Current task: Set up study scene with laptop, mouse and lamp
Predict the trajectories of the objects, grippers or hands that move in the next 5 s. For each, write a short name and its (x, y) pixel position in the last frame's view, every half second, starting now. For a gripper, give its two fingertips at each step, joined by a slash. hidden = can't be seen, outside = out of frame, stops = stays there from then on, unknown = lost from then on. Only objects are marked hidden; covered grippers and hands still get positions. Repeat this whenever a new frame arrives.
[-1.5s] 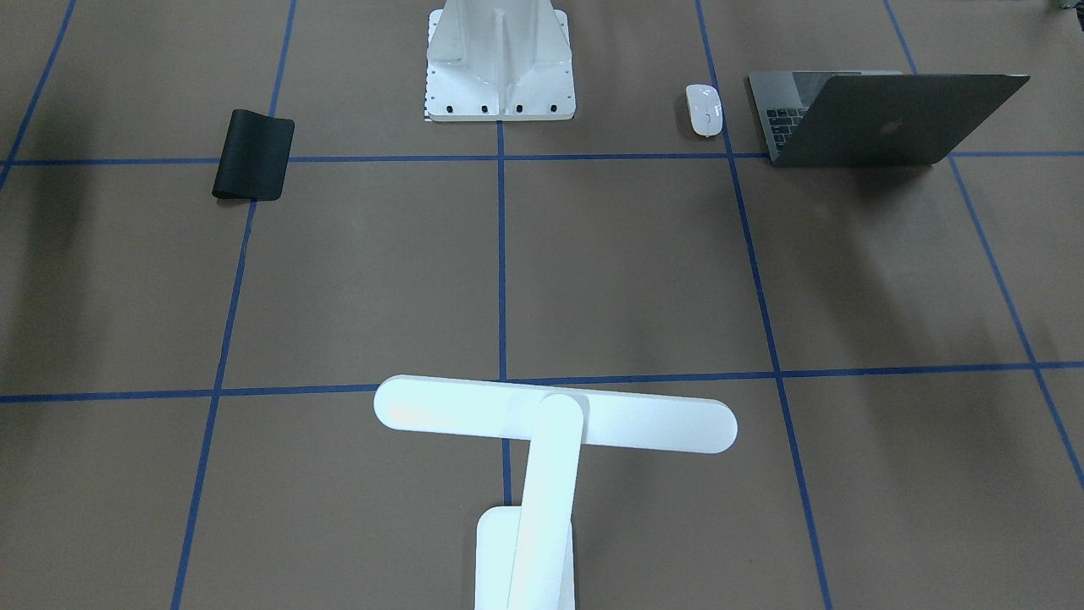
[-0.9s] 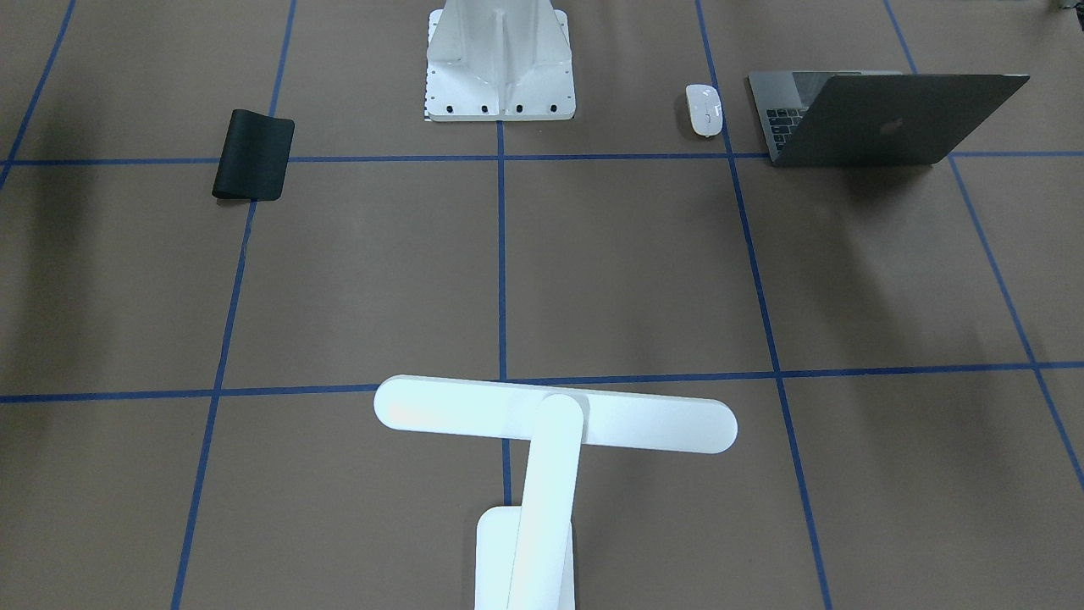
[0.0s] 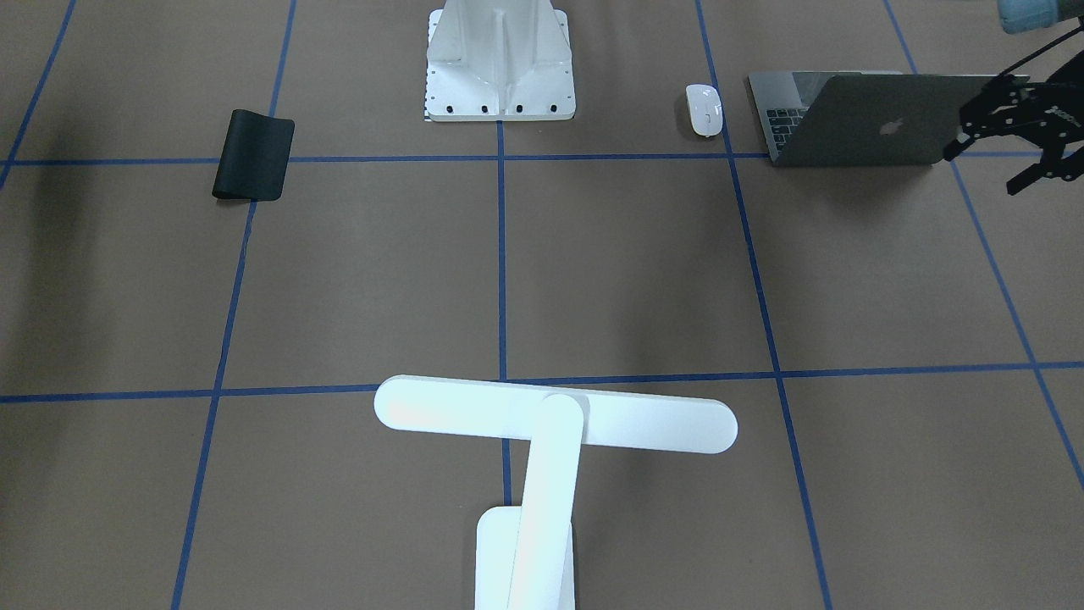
robot's left gripper: (1007, 189)/(948, 157) (894, 154)/(846, 109) (830, 141)/(795, 88) (847, 137)/(818, 84) (851, 120)/(823, 68) (837, 112)/(812, 59) (828, 113)/(805, 60) (837, 106)/(818, 57) (835, 103)/(821, 64) (840, 105)/(830, 70) (842, 101)/(835, 73)

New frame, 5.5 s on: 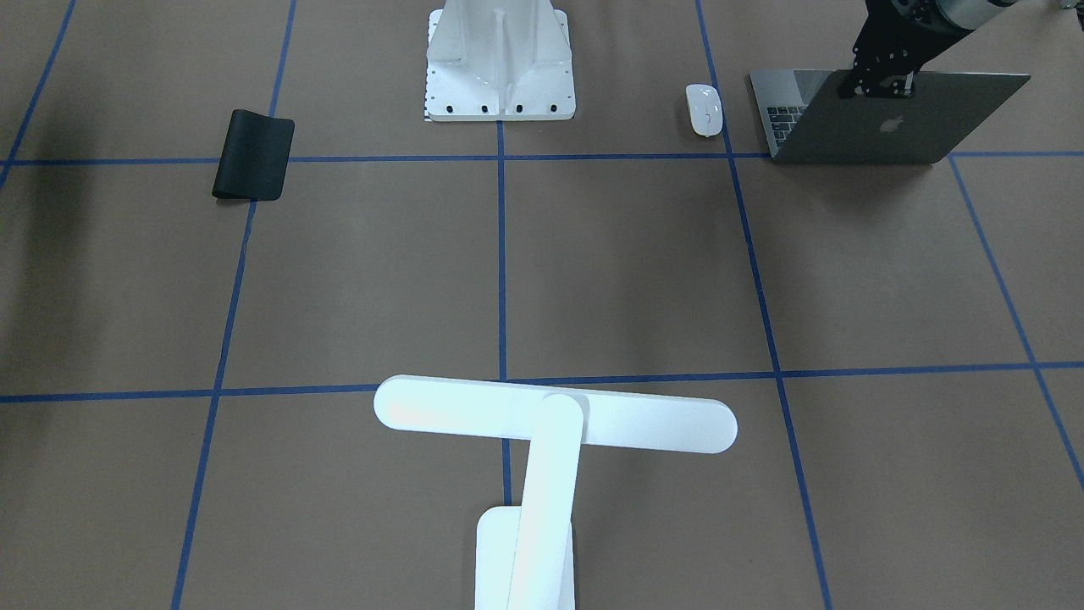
grey laptop: (879, 117) (878, 119) (876, 121) (873, 133) (868, 153) (836, 190) (803, 227) (767, 258) (721, 269) (678, 281) (667, 301)
robot's left gripper: (843, 95)/(841, 86) (856, 97)/(855, 94) (869, 102)/(868, 99) (866, 102)/(864, 99) (857, 121)/(855, 118) (837, 154)/(836, 151) (775, 203)/(774, 200) (718, 220)/(717, 217) (635, 229)/(635, 226) (602, 250)/(602, 247) (594, 285)/(594, 282)

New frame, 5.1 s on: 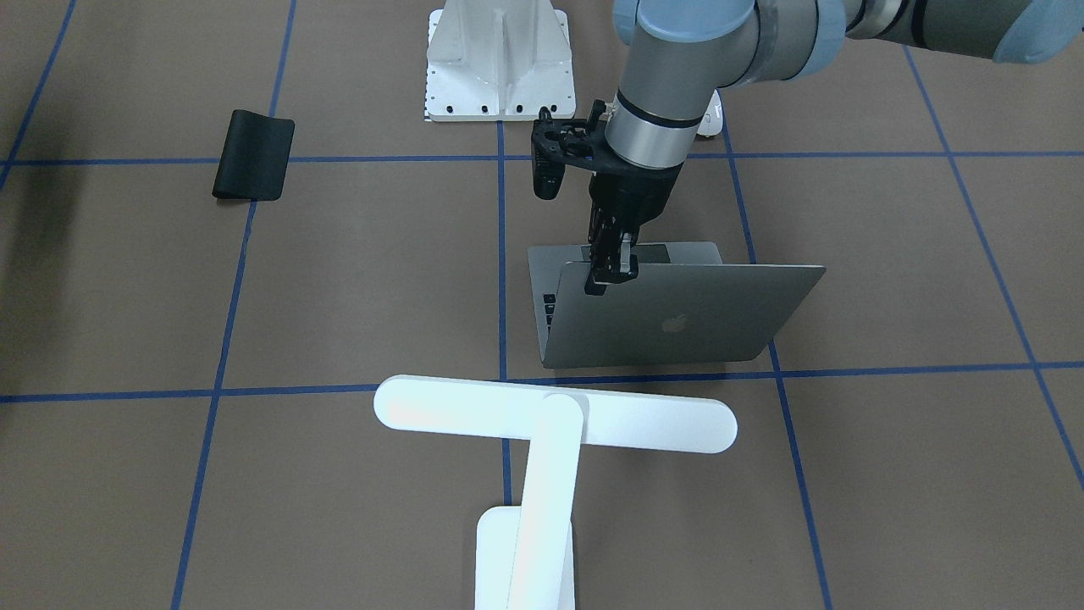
robot's left gripper: (594, 289)/(593, 286) (591, 292)/(591, 289) (574, 289)/(574, 286) (569, 290)/(569, 285) (570, 295)/(569, 273) (577, 273)/(569, 234) (664, 242)/(640, 193) (816, 238)/(772, 189) (920, 230)/(865, 189) (939, 230)/(878, 198) (940, 226)/(876, 199)
robot's right gripper: outside outside outside outside outside outside outside (32, 201)/outside (174, 149)/(115, 165) (206, 137)/(152, 147) (209, 136)/(157, 144)

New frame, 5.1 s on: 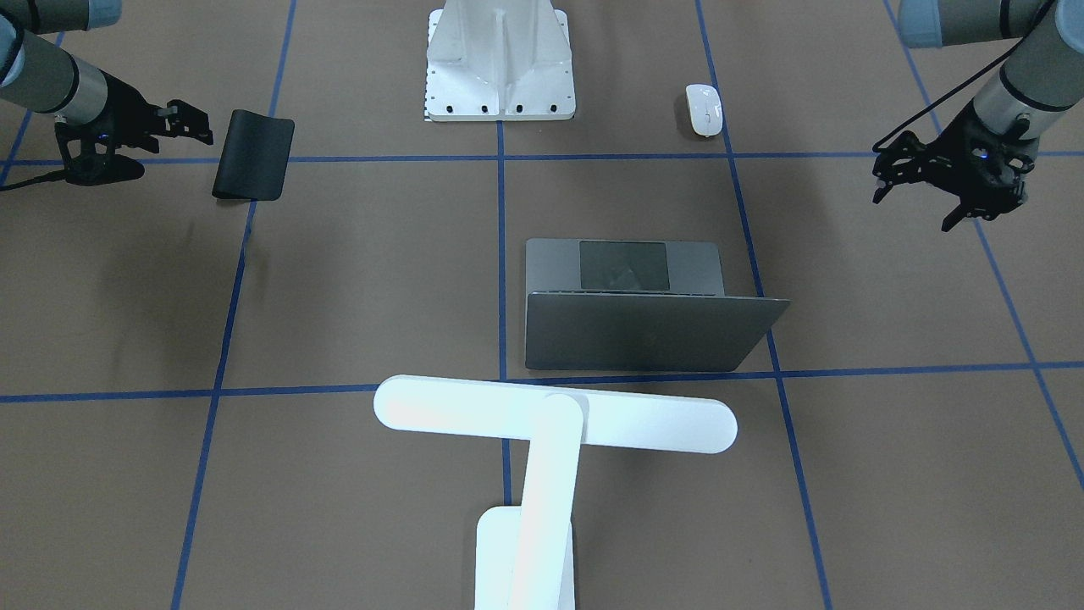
black mouse pad: (254, 154) (254, 154) (254, 154) (254, 154) (254, 154) (254, 154) (255, 154) (256, 154) (258, 158) (258, 174) (259, 190)
robot's left gripper: (940, 225)/(878, 199) (941, 225)/(878, 199) (942, 225)/(879, 199) (942, 226)/(879, 199) (941, 227)/(879, 200) (942, 228)/(880, 200) (942, 228)/(880, 201) (942, 228)/(880, 201) (943, 228)/(880, 201) (941, 225)/(878, 200) (919, 205)/(857, 195)
robot's right gripper: (210, 138)/(159, 145) (234, 146)/(185, 155) (249, 154)/(202, 164) (244, 156)/(200, 164) (243, 157)/(204, 164) (240, 160)/(213, 164) (239, 161)/(213, 165) (231, 161)/(224, 162) (231, 157)/(229, 157) (229, 160)/(228, 160) (252, 191)/(251, 192)

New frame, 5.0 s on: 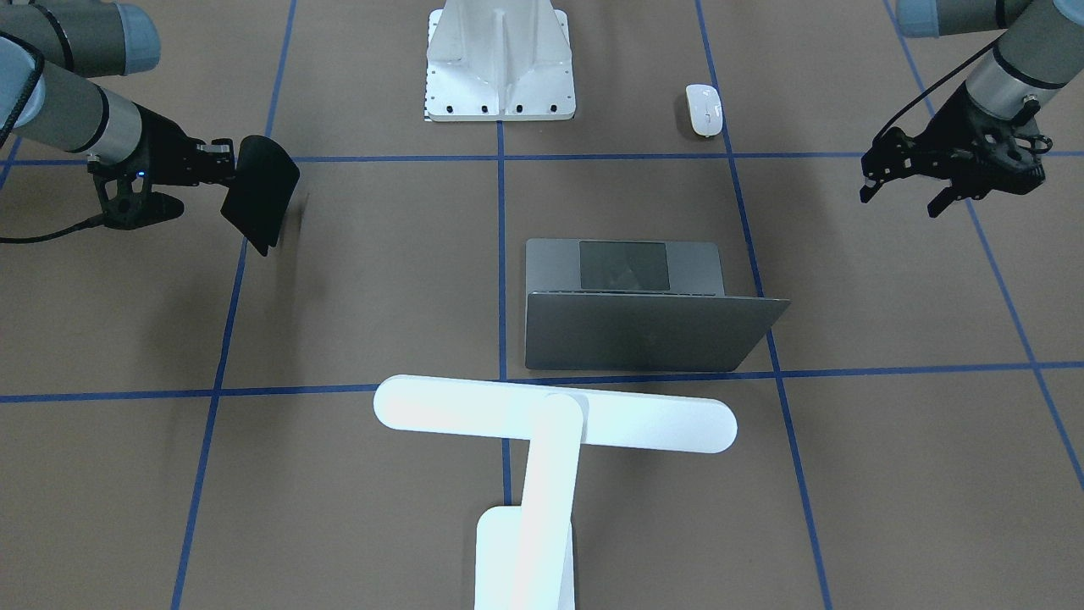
black mouse pad: (259, 190) (305, 235) (352, 281) (388, 317) (400, 330) (423, 352) stops
robot's left gripper: (918, 205)/(857, 194) (887, 166)/(829, 166) (823, 137)/(769, 142) (762, 103)/(712, 110) (742, 87)/(693, 91) (737, 90)/(689, 95) (734, 98)/(686, 101) (723, 108)/(676, 109) stops
robot's right gripper: (253, 192)/(251, 192) (311, 221)/(310, 221) (347, 252)/(346, 252) (380, 283)/(379, 284) (387, 301)/(385, 301) (408, 291)/(377, 301) (418, 278)/(344, 303) (411, 277)/(338, 303) stops

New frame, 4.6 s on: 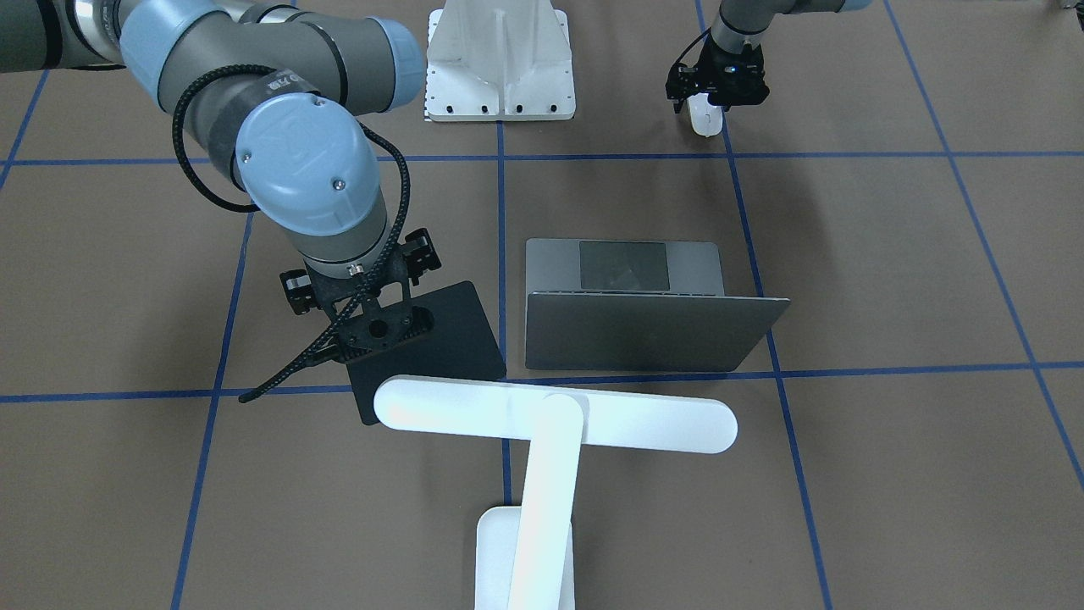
white computer mouse: (703, 108) (701, 110) (700, 112) (698, 112) (696, 111) (693, 110) (682, 107) (669, 112) (638, 128) (586, 159) (534, 198)
robot's left gripper: (724, 108)/(679, 109) (720, 108)/(677, 109) (716, 109)/(678, 110) (713, 110)/(680, 111) (710, 110)/(678, 110) (708, 108)/(678, 108) (696, 106)/(666, 106) (695, 106)/(663, 105) (650, 124)/(617, 120) (606, 159)/(569, 155) (557, 197)/(519, 193)
robot's right gripper: (409, 278)/(335, 303) (407, 280)/(333, 305) (407, 280)/(333, 305) (406, 279)/(332, 305) (406, 279)/(332, 304) (404, 279)/(330, 304) (402, 281)/(329, 306) (396, 283)/(323, 309) (371, 286)/(298, 312) (354, 290)/(280, 316) (342, 289)/(267, 314)

